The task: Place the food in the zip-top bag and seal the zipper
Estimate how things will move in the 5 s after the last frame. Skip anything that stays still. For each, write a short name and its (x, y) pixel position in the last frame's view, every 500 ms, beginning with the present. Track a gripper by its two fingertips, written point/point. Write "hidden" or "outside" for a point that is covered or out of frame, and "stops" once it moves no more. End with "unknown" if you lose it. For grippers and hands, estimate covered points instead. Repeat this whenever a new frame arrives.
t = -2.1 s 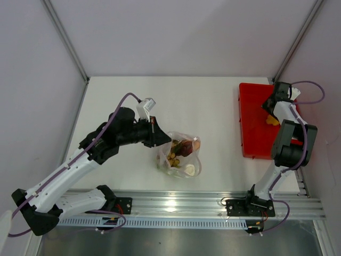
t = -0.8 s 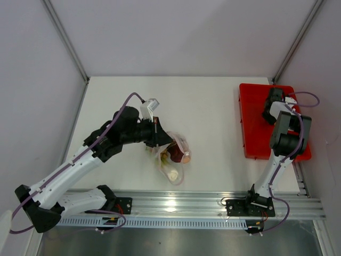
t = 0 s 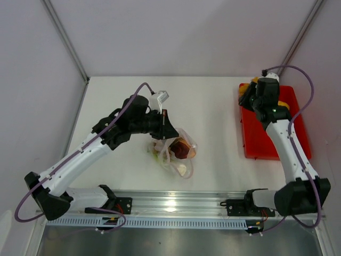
clear zip-top bag with food: (173, 152) (176, 149) (179, 149) (180, 148) (178, 146) (179, 148) (179, 150) (180, 148) (182, 148) (184, 152) (182, 152)
orange ginger root: (248, 86) (201, 123) (185, 148) (181, 154) (180, 148) (185, 151) (186, 147) (184, 146) stops
robot's left gripper: (178, 134)/(178, 134) (178, 128)/(178, 128) (179, 129)/(179, 129) (179, 127)/(179, 127) (180, 128)/(180, 128) (179, 126)/(179, 126) (179, 128)/(179, 128) (182, 130)/(182, 130) (185, 131)/(185, 131) (184, 131)/(184, 131) (180, 131)/(180, 131)
robot's right gripper: (241, 99)/(246, 101) (203, 140)/(205, 139) (194, 174)/(193, 172) (190, 168)/(190, 168) (190, 159)/(192, 159) (197, 163)/(198, 163) (196, 160)/(197, 159) (184, 160)/(188, 158) (189, 156)/(193, 153) (190, 152)/(204, 144) (219, 119)/(240, 119)

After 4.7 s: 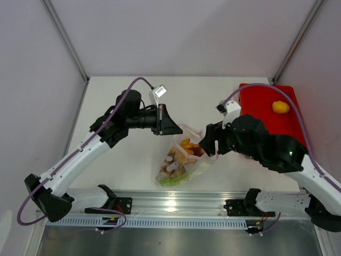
clear zip-top bag with food: (186, 155) (178, 150) stops
yellow lemon: (281, 107) hidden hidden hidden hidden hidden hidden hidden (223, 100) (204, 142) (185, 156)
robot's right gripper: (200, 143)/(214, 136) (246, 102)/(269, 109) (274, 102)/(287, 117) (275, 106)/(284, 121) (274, 98)/(283, 111) (274, 99)/(283, 112) (277, 105)/(283, 114) (268, 100)/(277, 107) (236, 89)/(248, 95) (201, 155)/(207, 149) (185, 168)/(192, 163)

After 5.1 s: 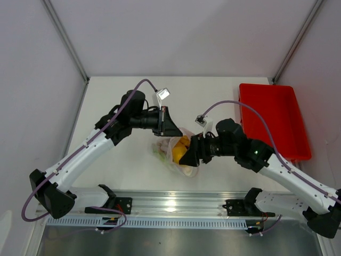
clear zip-top bag with food: (178, 151) (178, 151) (179, 152) (180, 152) (182, 152) (183, 153) (189, 159) (188, 161) stops
orange ginger root: (182, 147) (182, 147) (182, 147) (183, 147) (183, 146) (183, 147) (189, 156) (184, 164) hidden hidden hidden
yellow lemon: (181, 155) (183, 157) (184, 159) (184, 159) (181, 158) (180, 158) (184, 166) (180, 170) (174, 171) stops
robot's left gripper: (182, 134)/(182, 134) (182, 134)/(182, 134) (182, 134)/(182, 134) (182, 134)/(182, 134) (179, 137)/(179, 137) (180, 144)/(180, 144) (184, 145)/(184, 145) (190, 155)/(192, 158) (188, 152)/(196, 163) (189, 153)/(200, 169) (190, 153)/(199, 163)
robot's right gripper: (180, 161)/(188, 157) (179, 150)/(193, 143) (198, 149)/(202, 147) (195, 158)/(195, 157) (199, 145)/(199, 145) (196, 157)/(196, 157) (201, 149)/(201, 149) (198, 149)/(198, 149) (197, 145)/(197, 145) (197, 144)/(197, 144) (197, 142)/(197, 142)

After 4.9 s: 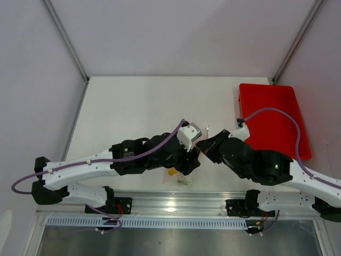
clear zip-top bag with food: (186, 161) (188, 162) (178, 161) (175, 168) (175, 167) (175, 171) stops
orange ginger root: hidden hidden (175, 159) (176, 165) stops
yellow lemon: (174, 169) (175, 170) (161, 167) (160, 170) (160, 166) (160, 168) (159, 170) stops
robot's left gripper: (189, 153)/(200, 164) (192, 156)/(192, 156) (179, 150)/(179, 150) (179, 159)/(179, 159) (178, 160)/(178, 160) (177, 161)/(177, 161) (180, 152)/(183, 163) (191, 159)/(191, 159) (190, 159)/(190, 159) (189, 157)/(190, 160) (192, 144)/(195, 155)
robot's right gripper: (197, 142)/(197, 142) (194, 136)/(203, 142) (213, 146)/(228, 140) (195, 152)/(206, 141) (196, 164)/(197, 154) (194, 156)/(194, 156) (193, 156)/(193, 156) (193, 157)/(193, 153) (194, 161)/(195, 155) (190, 154)/(190, 154) (192, 154)/(192, 154)

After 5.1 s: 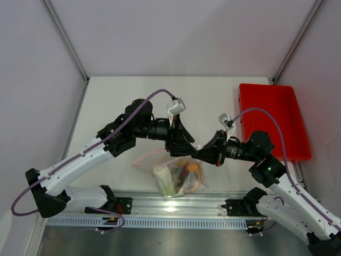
yellow lemon: (159, 172) (160, 172) (161, 172) (163, 171) (163, 174) (164, 173) (164, 175) (164, 175) (164, 173) (166, 172) (170, 174)
robot's left gripper: (195, 141)/(198, 152) (200, 141)/(201, 147) (200, 145)/(200, 145) (199, 143)/(199, 143) (197, 144)/(197, 144) (194, 146)/(194, 147) (192, 150)/(192, 150) (192, 151)/(192, 151) (193, 149)/(193, 149) (193, 141)/(193, 141) (191, 146)/(191, 146)
robot's right gripper: (192, 154)/(192, 154) (191, 153)/(191, 153) (191, 152)/(191, 152) (193, 148)/(193, 148) (194, 147)/(194, 147) (195, 145)/(195, 145) (190, 157)/(198, 145) (186, 161)/(186, 156) (186, 153)/(186, 153) (193, 141)/(193, 141) (189, 149)/(191, 147)

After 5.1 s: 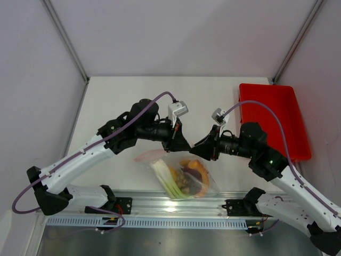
clear zip-top bag with food: (180, 174) (180, 175) (183, 172) (187, 166) (186, 158) (174, 157) (175, 159) (176, 160) stops
orange ginger root: (183, 165) (182, 166) (185, 164) (189, 159) (188, 152) (178, 151) (180, 153) hidden (182, 160) (183, 157) (184, 154)
yellow lemon: (170, 174) (169, 174) (172, 171) (177, 167) (178, 161) (170, 162) (174, 162) (175, 163) (173, 164) (167, 162) (160, 159)
robot's left gripper: (191, 148)/(191, 148) (190, 151)/(190, 152) (189, 147)/(189, 147) (184, 146)/(184, 146) (168, 150)/(168, 150) (151, 162)/(151, 162) (155, 162)/(155, 162) (156, 162)/(156, 162) (155, 163)/(155, 163) (154, 160)/(154, 160) (141, 159)/(141, 159)
robot's right gripper: (189, 150)/(191, 148) (184, 157)/(184, 157) (187, 149)/(187, 149) (191, 141)/(191, 141) (204, 132)/(204, 132) (213, 127)/(213, 127) (196, 133)/(198, 123) (167, 154)/(166, 143) (167, 158)/(167, 154) (167, 151)/(167, 151) (175, 145)/(175, 145)

